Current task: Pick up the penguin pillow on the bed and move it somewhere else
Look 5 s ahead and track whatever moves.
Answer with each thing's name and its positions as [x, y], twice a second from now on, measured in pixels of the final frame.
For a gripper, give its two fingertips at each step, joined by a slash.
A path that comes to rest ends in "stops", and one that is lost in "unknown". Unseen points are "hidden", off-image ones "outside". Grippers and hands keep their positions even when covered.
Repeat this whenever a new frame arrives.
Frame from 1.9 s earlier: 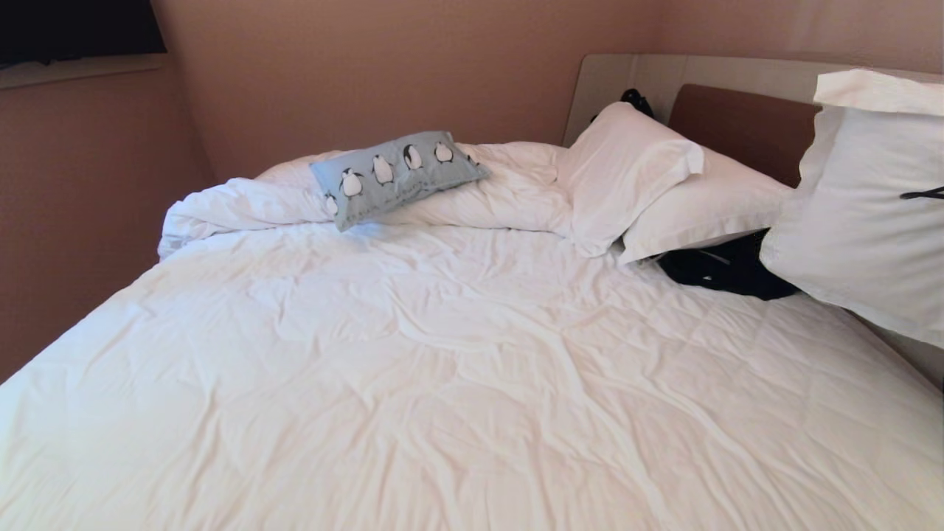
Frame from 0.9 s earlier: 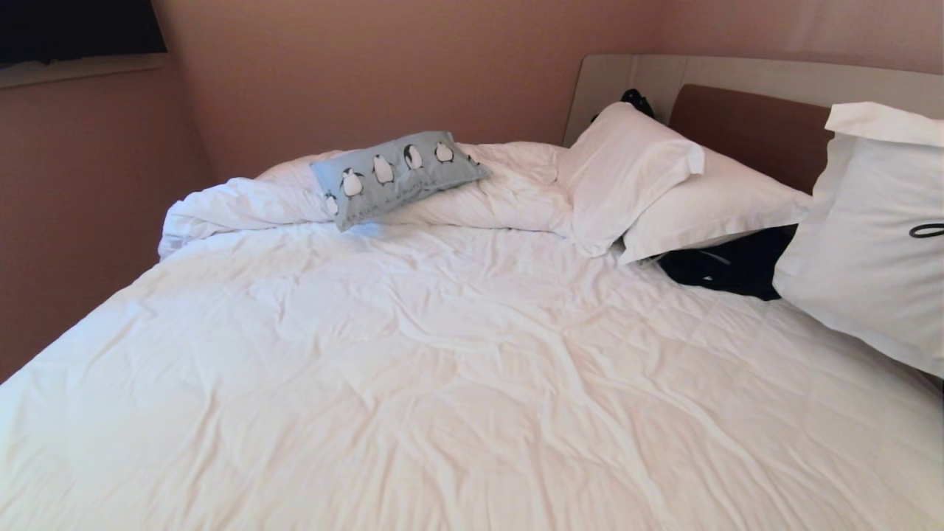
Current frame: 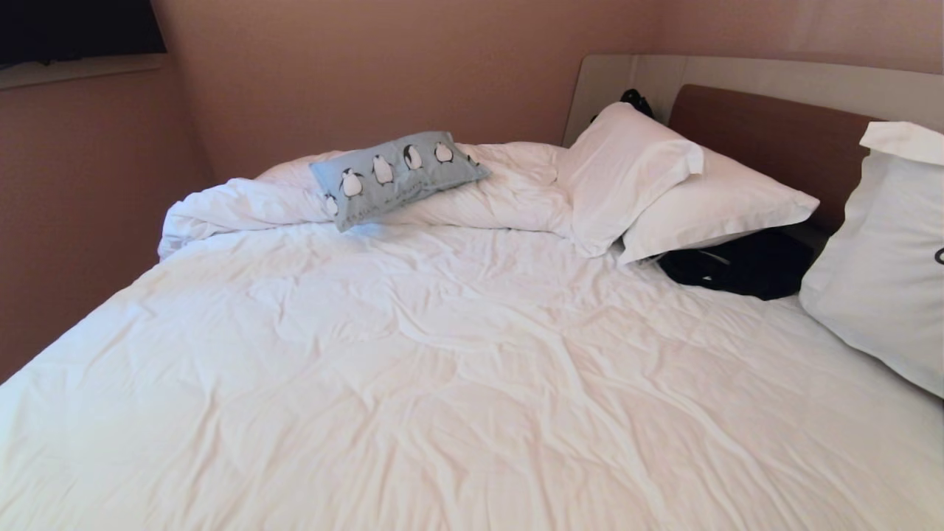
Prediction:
white pillow: [929, 270] [913, 296] [901, 277] [889, 291] [878, 307] [876, 317] [858, 359] [819, 414] stops
robot's right gripper: outside outside outside outside outside [908, 207]/outside [881, 170]/outside [858, 169]/outside [911, 165]/outside [877, 229]/[918, 240] [824, 266]/[824, 266]

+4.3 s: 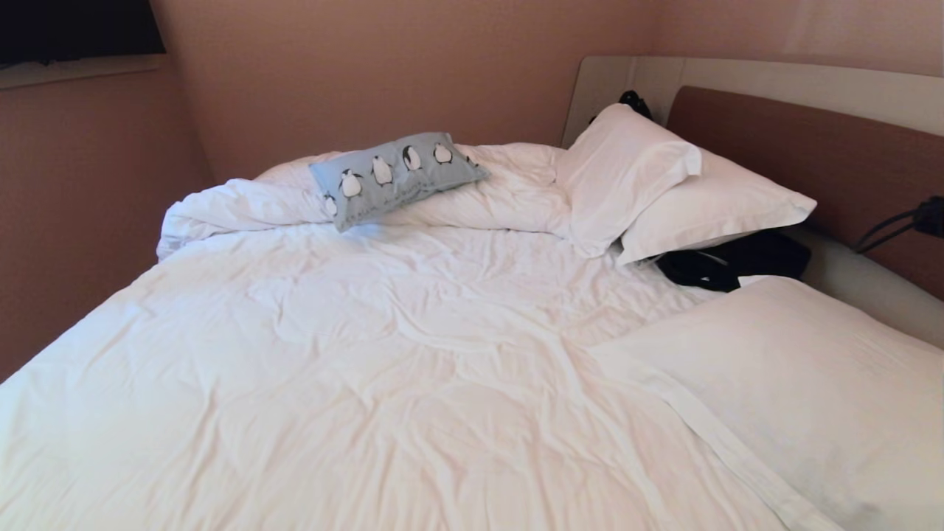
white pillow: [817, 414] [818, 415] [819, 416] [819, 416] [819, 416] [819, 416] [819, 416] [819, 416] [819, 416] [823, 414] [839, 403]
robot's right gripper: [901, 197]/outside [860, 255]/[861, 256] [787, 286]/[787, 286] [775, 288]/[782, 288] [722, 303]/[758, 295] [700, 303]/[742, 282] [689, 320]/[731, 293] [683, 333]/[724, 307] [692, 338]/[722, 319] [711, 323]/[712, 323] [734, 291]/[735, 291]

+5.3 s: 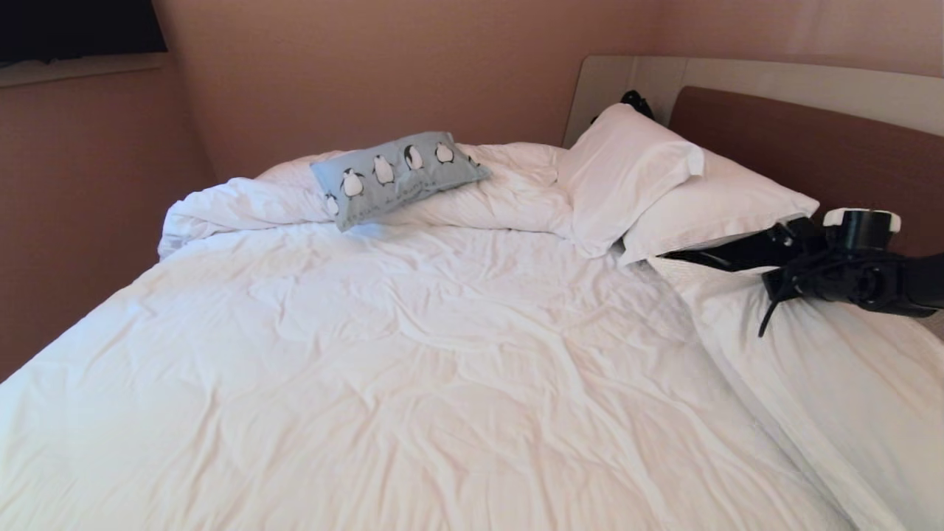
white pillow: [851, 394] [880, 386] [908, 376] [909, 384] [897, 394] [891, 399] [876, 403] [870, 405] stops
robot's right gripper: [766, 262]/[766, 262] [818, 233]/[818, 233] [884, 219]/[885, 219] [875, 240]/[875, 239] [854, 248]/[854, 248] [847, 250]/[863, 249] [833, 245]/[883, 243] [899, 211]/outside [902, 235]/[935, 236] outside outside

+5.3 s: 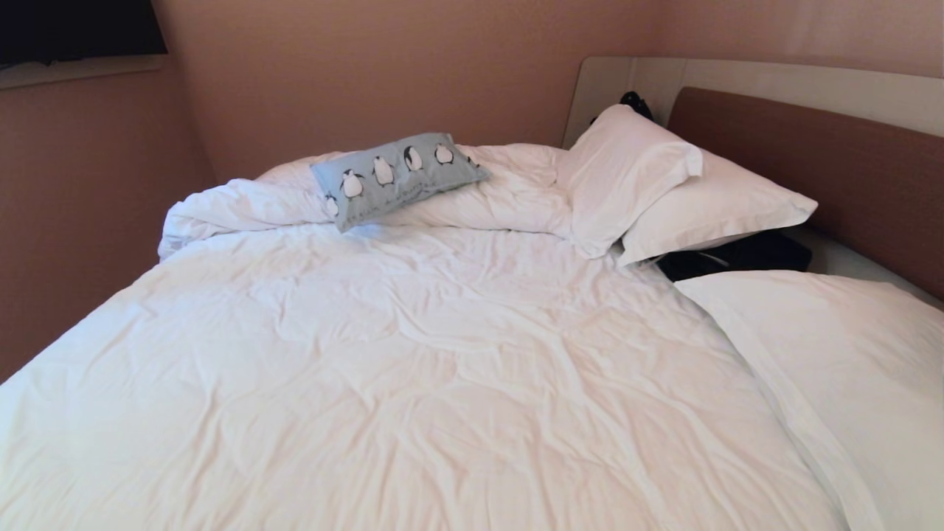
robot's right gripper: outside outside outside outside outside outside outside [942, 386]/outside [912, 412]/outside [887, 429]/[940, 428] [896, 427]/[928, 426]

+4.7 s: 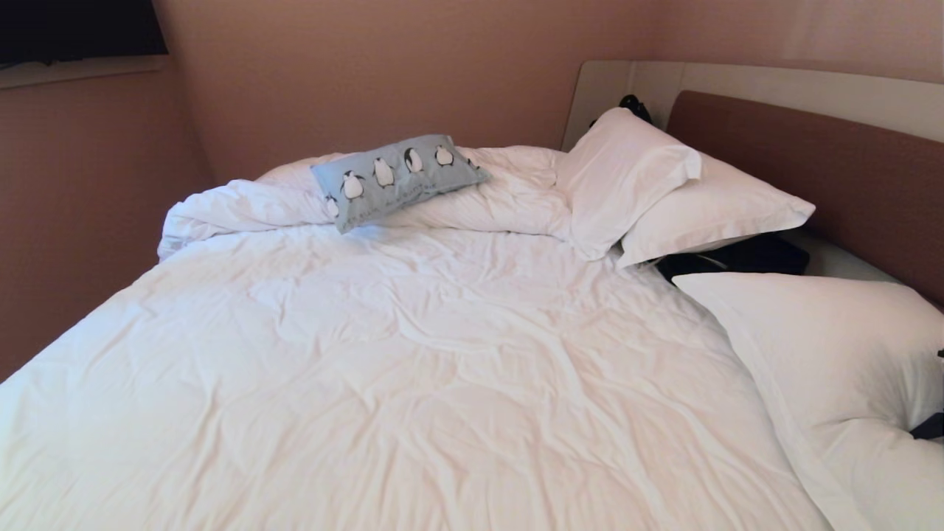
robot's right gripper: [887, 430]/[935, 429] [900, 425]/[925, 424] [912, 410]/[928, 410] [940, 370]/[941, 370] outside outside outside outside outside outside [896, 294]/outside

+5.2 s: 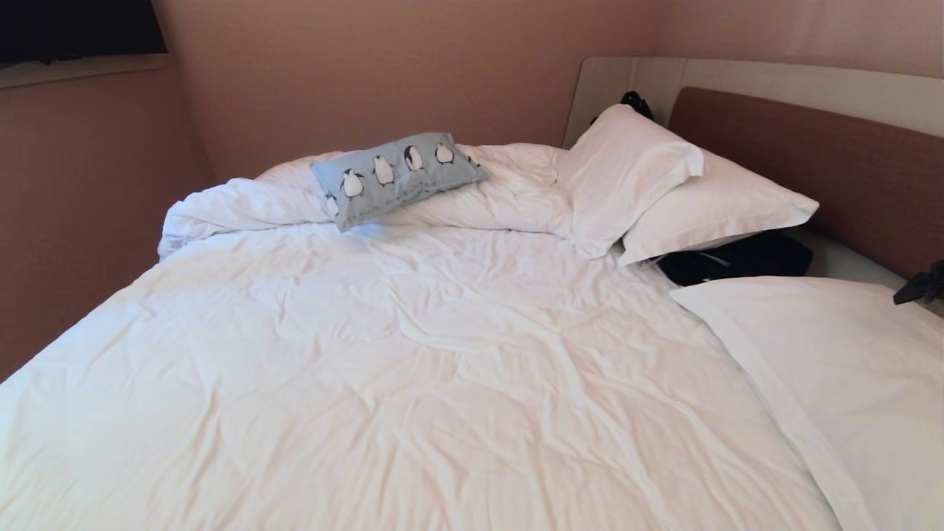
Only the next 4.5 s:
robot's right gripper: [884, 287]/outside [887, 305]/outside [897, 340]/outside [871, 387]/[929, 389] [850, 416]/[902, 416] [846, 427]/[894, 426] [862, 420]/[888, 420] [879, 400]/[896, 400] [907, 371]/[908, 371] [915, 362]/[916, 362]

